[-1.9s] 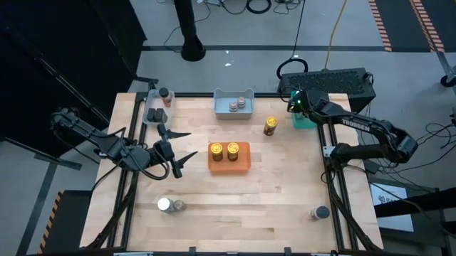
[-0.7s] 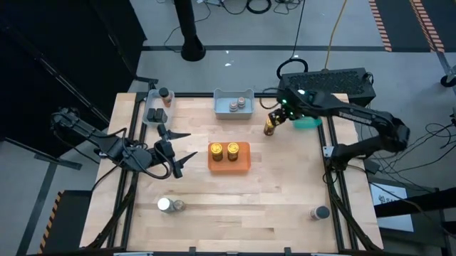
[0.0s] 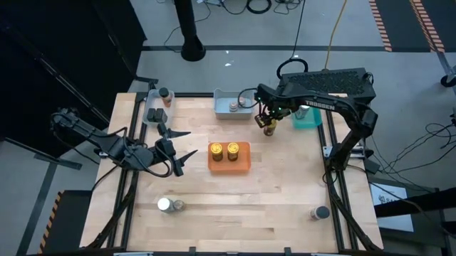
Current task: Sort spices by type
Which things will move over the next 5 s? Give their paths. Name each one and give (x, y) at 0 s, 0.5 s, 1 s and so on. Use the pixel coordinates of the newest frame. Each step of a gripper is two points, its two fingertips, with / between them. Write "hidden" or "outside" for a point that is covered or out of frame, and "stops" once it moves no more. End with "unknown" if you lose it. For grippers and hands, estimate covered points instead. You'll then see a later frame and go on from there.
robot's right gripper: (267, 122)/(277, 117) (265, 121)/(276, 116) (264, 123)/(274, 119) (264, 127)/(274, 123) (269, 127)/(276, 123) (260, 140)/(267, 133) (250, 159)/(253, 149) (241, 159)/(243, 150) (241, 157)/(243, 147) (240, 160)/(242, 150) (238, 162)/(240, 150)

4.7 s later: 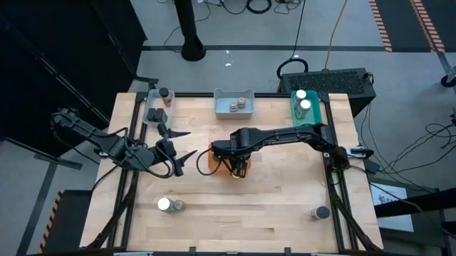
robot's left gripper: (191, 133)/(197, 150) (191, 133)/(197, 150) (191, 133)/(197, 150) (192, 136)/(198, 153) (192, 136)/(198, 153) (192, 136)/(198, 153) (194, 146)/(197, 163) (185, 186)/(188, 202) (161, 190)/(162, 206) (164, 197)/(166, 214) (162, 193)/(164, 209)
robot's right gripper: (240, 161)/(241, 151) (236, 162)/(239, 150) (239, 154)/(243, 142) (248, 153)/(248, 153) (237, 157)/(237, 157) (242, 155)/(242, 155) (246, 148)/(246, 148) (250, 148)/(250, 148) (251, 146)/(251, 146) (251, 150)/(251, 150) (250, 150)/(250, 150)

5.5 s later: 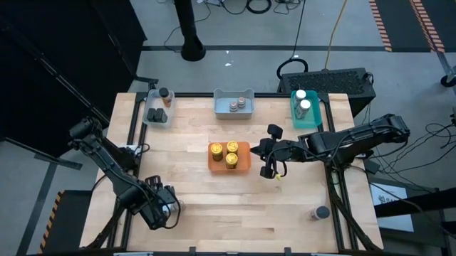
white-capped spice bottle: (167, 206) (167, 206) (167, 206) (167, 206) (167, 206) hidden hidden (234, 161) (242, 156) (246, 158) (250, 159)
robot's left gripper: (164, 196)/(166, 212) (164, 196)/(166, 212) (163, 192)/(165, 209) (166, 193)/(169, 210) (166, 192)/(168, 207) (164, 194)/(165, 204) (187, 174)/(187, 185) (236, 157)/(233, 168) (242, 148)/(240, 158) (247, 147)/(245, 158) (250, 154)/(248, 165)
robot's right gripper: (250, 150)/(250, 150) (250, 150)/(250, 150) (250, 150)/(250, 150) (250, 148)/(250, 148) (256, 130)/(256, 130) (265, 132)/(265, 132) (273, 135)/(273, 135) (259, 148)/(259, 148) (255, 154)/(256, 148) (252, 164)/(255, 148) (252, 164)/(255, 151)

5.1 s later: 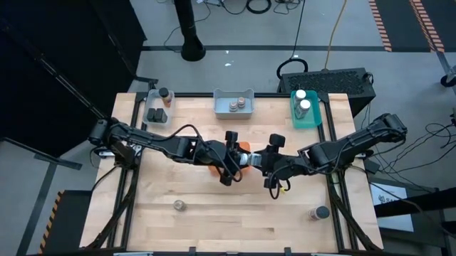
white-capped spice bottle: (251, 159) (257, 160) (264, 173) (263, 177) (261, 174) (261, 174) (259, 170) (252, 161) (252, 155) (263, 143) (274, 131)
robot's left gripper: (250, 154)/(248, 165) (245, 147)/(243, 165) (247, 155)/(245, 174) (253, 165)/(250, 184) (256, 162)/(253, 181) (266, 168)/(262, 187) (266, 167)/(264, 179) (250, 151)/(251, 162) (252, 151)/(253, 162) (253, 150)/(254, 162) (252, 147)/(254, 160)
robot's right gripper: (253, 163)/(255, 153) (261, 165)/(263, 156) (264, 179)/(264, 170) (260, 181)/(260, 171) (259, 178)/(259, 168) (259, 178)/(259, 168) (258, 176)/(260, 162) (266, 166)/(272, 149) (255, 168)/(260, 151) (250, 162)/(255, 147) (252, 156)/(255, 147)

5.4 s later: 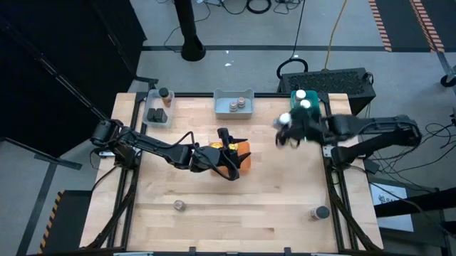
white-capped spice bottle: (282, 122) (290, 114) (298, 107) (299, 111) hidden (303, 115) (303, 115) (303, 115) (303, 115) (303, 115) hidden
robot's left gripper: (247, 140)/(250, 152) (242, 135)/(247, 147) (220, 135)/(225, 149) (201, 136)/(206, 151) (201, 136)/(205, 152) (201, 137)/(206, 153) (202, 137)/(206, 153) (202, 138)/(206, 153) (202, 138)/(206, 153) (202, 139)/(206, 154) (203, 142)/(207, 157)
robot's right gripper: (279, 122)/(286, 117) (308, 112)/(317, 111) (312, 107)/(320, 107) (305, 109)/(313, 111) (298, 111)/(309, 113) (298, 102)/(307, 103) (306, 101)/(306, 101) (302, 102)/(303, 102) (300, 103)/(300, 103) (296, 101)/(296, 101) (269, 136)/(269, 136)

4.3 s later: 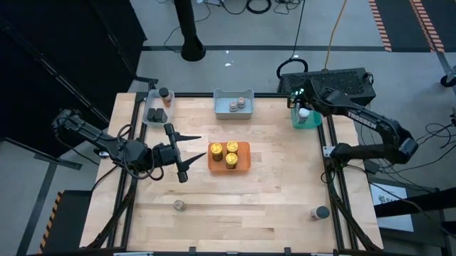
dark-capped spice bottle: (320, 213) (320, 213) (320, 213) (320, 213) (320, 213) (320, 213) hidden hidden hidden hidden (227, 152)
robot's left gripper: (202, 138)/(206, 153) (203, 140)/(207, 156) (203, 146)/(206, 161) (204, 154)/(206, 170) (206, 155)/(208, 170) (206, 155)/(208, 170) (206, 155)/(208, 170) (206, 155)/(208, 170) (206, 155)/(208, 170) (215, 166)/(215, 181) (217, 151)/(221, 165)
robot's right gripper: (302, 100)/(302, 100) (278, 120)/(278, 120) (266, 154)/(266, 154) (288, 190)/(288, 190) (334, 213)/(334, 213) (330, 212)/(333, 211) (321, 216)/(336, 209) (317, 214)/(331, 209) (309, 211)/(317, 210) (269, 181)/(275, 176) (236, 157)/(240, 150)

